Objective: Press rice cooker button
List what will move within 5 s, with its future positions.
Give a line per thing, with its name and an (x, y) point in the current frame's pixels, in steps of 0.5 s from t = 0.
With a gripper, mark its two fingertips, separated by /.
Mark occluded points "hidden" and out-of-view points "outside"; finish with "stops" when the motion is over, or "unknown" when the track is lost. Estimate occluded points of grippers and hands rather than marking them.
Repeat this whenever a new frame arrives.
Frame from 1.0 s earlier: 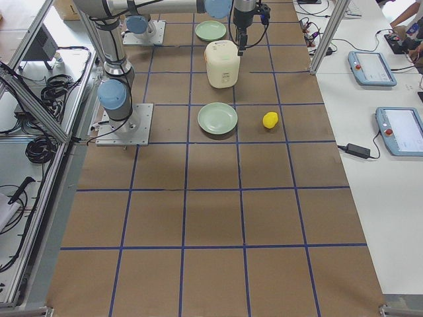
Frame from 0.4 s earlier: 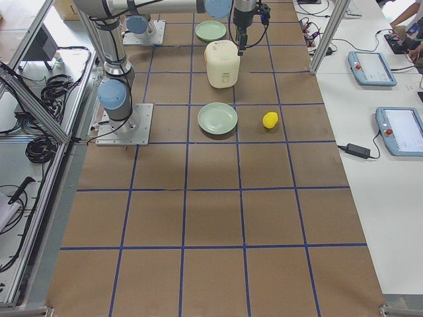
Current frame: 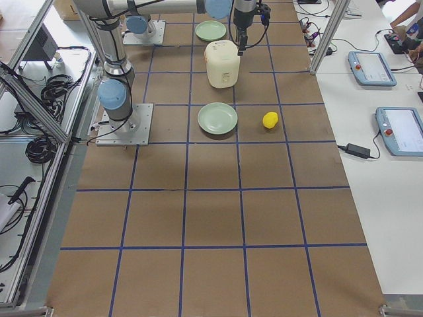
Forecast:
robot's right gripper: (238, 42)/(240, 55) (237, 45)/(238, 50) (230, 48)/(230, 48) (224, 49)/(224, 49) (222, 51)/(222, 51) (222, 50)/(222, 50) (221, 52)/(221, 52) (221, 55)/(221, 55) stops

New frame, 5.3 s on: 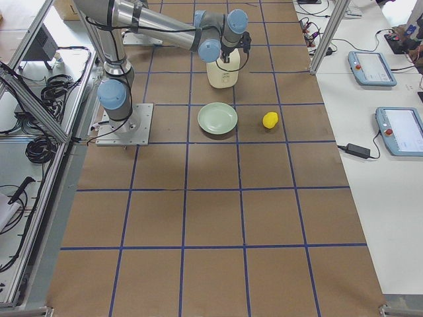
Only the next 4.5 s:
cream rice cooker lid: (222, 52) (222, 49) (222, 47) (220, 36) (219, 31) stops
robot's right gripper: (222, 57)/(222, 57) (223, 56)/(223, 56) (227, 50)/(227, 55) (234, 43)/(236, 57) (241, 34)/(244, 49) (248, 31)/(251, 46) (245, 43)/(246, 57) (243, 44)/(243, 57) stops

